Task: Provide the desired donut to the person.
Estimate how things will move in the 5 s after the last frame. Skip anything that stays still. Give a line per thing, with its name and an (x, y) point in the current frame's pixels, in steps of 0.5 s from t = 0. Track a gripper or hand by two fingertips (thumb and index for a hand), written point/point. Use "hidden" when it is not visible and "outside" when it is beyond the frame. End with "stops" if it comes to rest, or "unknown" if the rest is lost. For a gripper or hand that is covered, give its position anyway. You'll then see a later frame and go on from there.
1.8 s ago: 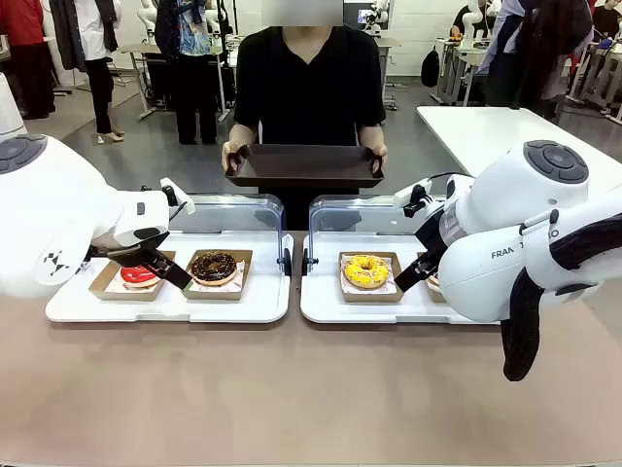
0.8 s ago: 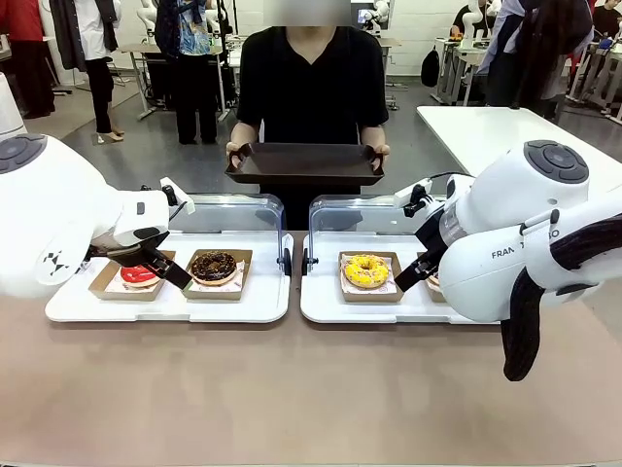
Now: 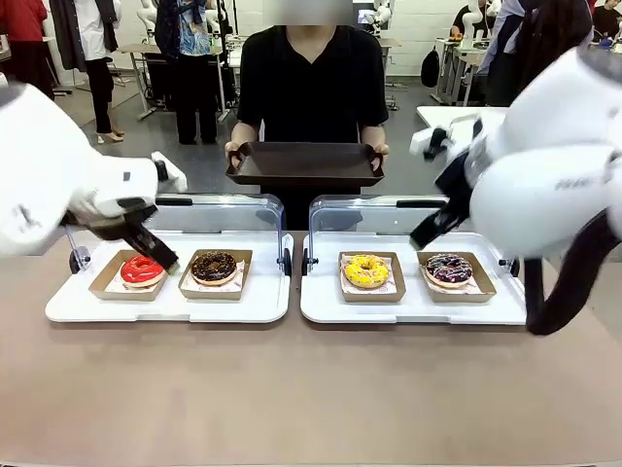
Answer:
hand on the right: (377, 149)/(375, 166) (377, 148)/(375, 166) (376, 148)/(375, 165) (376, 148)/(374, 166) (375, 149)/(374, 166) (375, 149)/(373, 166) (375, 149)/(373, 165) (374, 147)/(372, 164) (377, 144)/(374, 162) (408, 109)/(422, 117) (445, 128)/(459, 144)
robot's left gripper: (178, 273)/(147, 250) (135, 193)/(99, 169) (128, 176)/(91, 152) (125, 178)/(90, 154) (86, 178)/(80, 166) (9, 166)/(12, 159) outside outside stops
robot's right gripper: (450, 227)/(414, 248) (475, 177)/(436, 201) (477, 175)/(437, 199) (476, 175)/(437, 200) (488, 175)/(473, 190) (554, 166)/(559, 172) (619, 178)/outside outside stops

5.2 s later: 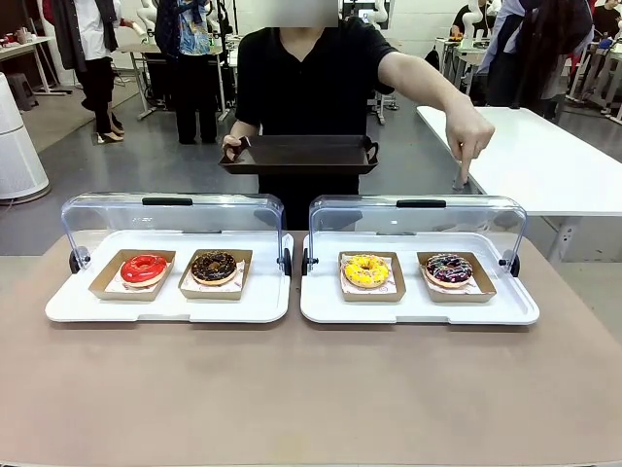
dark brown serving tray: (298, 155) (292, 154) (283, 156) (280, 156) (281, 156) (288, 156) (291, 157) stops
hand on the left: (240, 143)/(230, 157) (233, 143)/(224, 157) (224, 144)/(215, 158) (220, 145)/(211, 158) (221, 144)/(211, 158) (228, 143)/(219, 156) (232, 142)/(223, 156) stops
robot's right gripper: outside outside outside outside outside (551, 228)/(570, 248) (510, 274)/(531, 306) (505, 282)/(531, 317) (504, 282)/(530, 317) (480, 289)/(504, 324) (454, 300)/(473, 334)

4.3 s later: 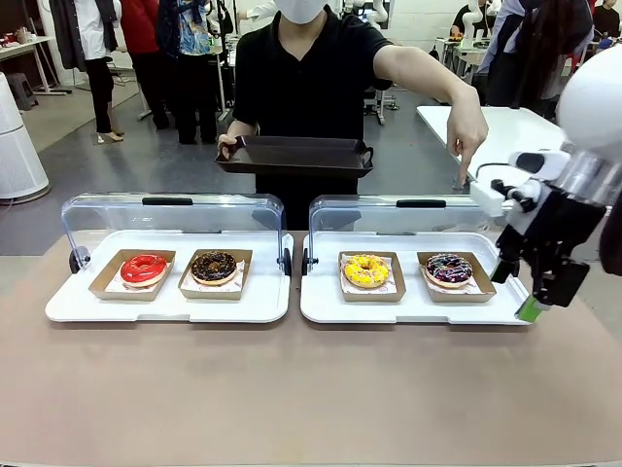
robot's right gripper: (498, 284)/(523, 319) (461, 297)/(482, 331) (448, 295)/(464, 329) (446, 294)/(462, 329) (447, 294)/(462, 328) (442, 282)/(455, 314) (439, 286)/(451, 317) (437, 283)/(448, 314) (435, 280)/(445, 311) (436, 294)/(438, 302) (437, 298)/(437, 300)

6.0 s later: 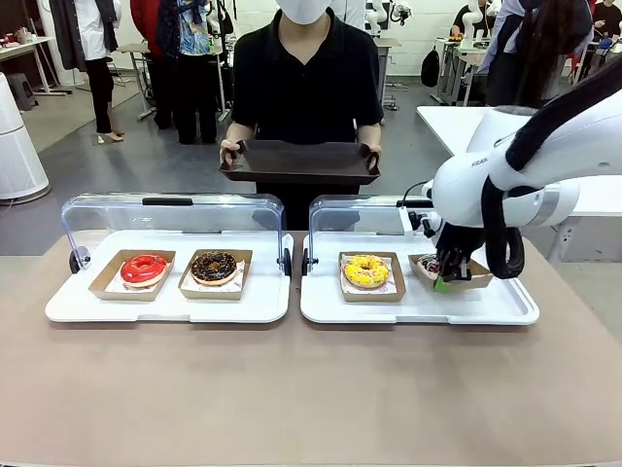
paper box with dark white-drizzled donut: (450, 271) (495, 228) (498, 185) (492, 176) (493, 173) (494, 171) (457, 157) (378, 136) (358, 161) (353, 170) (352, 172)
dark brown serving tray: (300, 161) (301, 161) (298, 157) (296, 156) (296, 163) (295, 170) stops
hand on the left: (239, 147)/(229, 161) (238, 147)/(229, 161) (232, 141)/(225, 157) (223, 138)/(217, 156) (211, 143)/(208, 164) (201, 147)/(200, 171) (201, 149)/(200, 174) (201, 151)/(200, 175) stops
hand on the right: (371, 149)/(371, 166) (371, 148)/(373, 166) (370, 144)/(373, 161) (375, 141)/(378, 160) (381, 145)/(387, 168) (386, 150)/(394, 175) stops
robot's right gripper: (440, 287)/(440, 288) (487, 252)/(488, 253) (475, 188)/(476, 189) (472, 187)/(473, 187) (473, 185)/(473, 186) (473, 185)/(473, 186) (444, 161)/(444, 161) (352, 149)/(352, 150) (334, 178)/(334, 179) (332, 182)/(331, 186) (328, 172)/(327, 190)

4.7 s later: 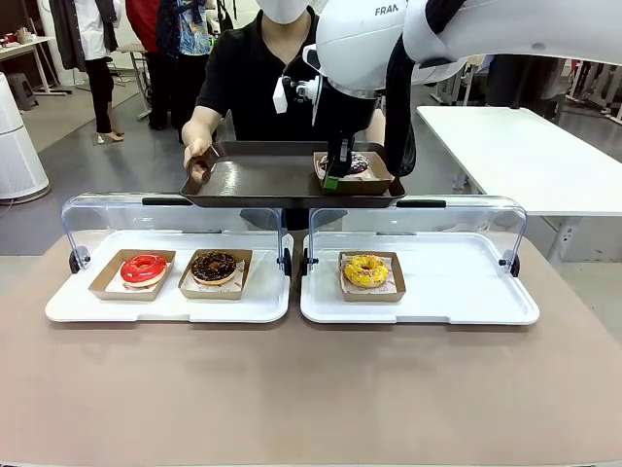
paper box with dark white-drizzled donut: (353, 172) (352, 172) (350, 170) (348, 168) (346, 162) (345, 147) (347, 151) stops
dark brown serving tray: (294, 174) (293, 174) (291, 173) (290, 171) (290, 165) (296, 151) (304, 155) stops
hand on the left: (197, 153)/(197, 177) (196, 153)/(197, 177) (194, 152)/(195, 176) (192, 150)/(194, 174) (194, 148)/(197, 168) (204, 145)/(211, 152) (228, 140)/(228, 156) (235, 143)/(233, 160) (241, 141)/(234, 157) stops
hand on the right: (386, 154)/(392, 179) (385, 153)/(391, 178) (383, 152)/(390, 177) (383, 148)/(388, 173) (382, 143)/(388, 165) (375, 135)/(387, 156) (375, 141)/(385, 160) stops
robot's right gripper: (330, 179)/(329, 188) (328, 170)/(327, 191) (329, 163)/(328, 192) (329, 159)/(330, 190) (344, 146)/(347, 176) (470, 142)/(494, 174) (571, 171)/(599, 207) (564, 179)/(585, 214) (570, 176)/(592, 212) (570, 176)/(592, 212) (575, 175)/(593, 206)

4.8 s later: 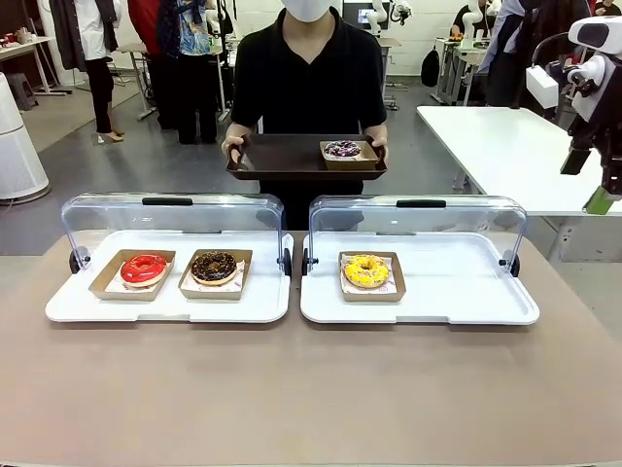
paper box with dark white-drizzled donut: (349, 155) (347, 155) (346, 154) (345, 153) (343, 152) (341, 150) (341, 148) (339, 148) (338, 149) (335, 150) (328, 149)
dark brown serving tray: (306, 157) (305, 158) (304, 157) (304, 157) (302, 156) (300, 154) (300, 152) (299, 152) (297, 153) (294, 153) (288, 152)
hand on the left: (242, 142)/(235, 158) (245, 144)/(234, 159) (245, 144)/(233, 158) (244, 145)/(233, 158) (243, 144)/(231, 157) (242, 143)/(230, 156) (242, 142)/(230, 155) (241, 141)/(230, 155) (240, 143)/(228, 155) (238, 143)/(225, 156) (231, 142)/(218, 155)
hand on the right: (373, 144)/(381, 161) (372, 143)/(380, 161) (371, 142)/(380, 160) (371, 142)/(379, 159) (377, 134)/(389, 146) (386, 114)/(403, 118) (366, 117)/(369, 133) (370, 155)/(370, 187) (366, 158)/(368, 193) (361, 158)/(363, 193) (356, 157)/(357, 193)
robot's right gripper: (570, 176)/(591, 212) (582, 152)/(596, 171) (587, 161)/(615, 175) (589, 166)/(620, 181) (592, 168)/outside (587, 162)/(620, 185) (588, 163)/outside (588, 163)/(620, 185) (588, 163)/(620, 185) (583, 166)/(616, 192) (514, 212)/(543, 249)

